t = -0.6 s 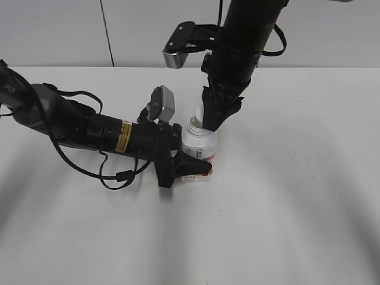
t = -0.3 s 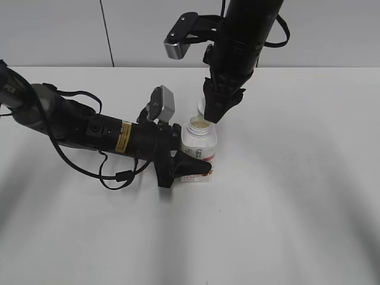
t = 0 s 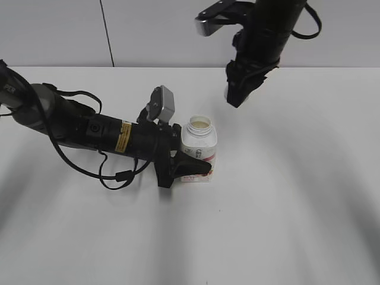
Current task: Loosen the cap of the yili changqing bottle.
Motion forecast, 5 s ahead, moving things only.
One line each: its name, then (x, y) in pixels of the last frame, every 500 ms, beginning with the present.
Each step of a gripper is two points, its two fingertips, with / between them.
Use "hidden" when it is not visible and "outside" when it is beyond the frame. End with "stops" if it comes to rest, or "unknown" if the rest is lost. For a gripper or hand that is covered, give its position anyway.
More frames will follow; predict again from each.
white bottle cap: (234, 93) (262, 116) (290, 138) (302, 147) (302, 146) (299, 148) stops
robot's left gripper: (207, 155)/(210, 170) (207, 155)/(209, 170) (207, 155)/(209, 170) (207, 155)/(209, 170) (207, 155)/(209, 170) (207, 155)/(210, 170) (207, 154)/(210, 170) (207, 148)/(212, 168) (208, 143)/(213, 163) (211, 123)/(216, 143) (206, 85)/(213, 98)
robot's right gripper: (239, 102)/(249, 91) (296, 104)/(313, 102) (292, 142)/(309, 140) (293, 150)/(310, 148) (293, 149)/(310, 147) (291, 149)/(312, 147) (291, 147)/(312, 145) (291, 147)/(312, 145) (291, 147)/(312, 146) (291, 139)/(313, 138) (290, 138)/(312, 138)

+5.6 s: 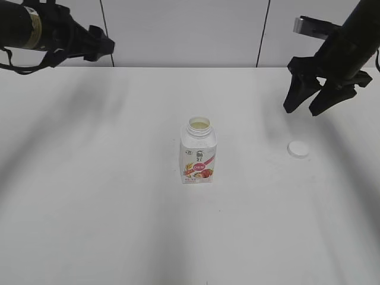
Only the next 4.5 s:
robot's left gripper: (87, 39)/(111, 47) (23, 28)/(53, 40) (35, 72)/(66, 72) (38, 82)/(66, 82) outside/(30, 85) outside outside stops
robot's right gripper: (289, 111)/(311, 113) (290, 111)/(313, 114) (290, 94)/(312, 96) (318, 65)/(345, 67) (356, 69)/outside outside outside stops

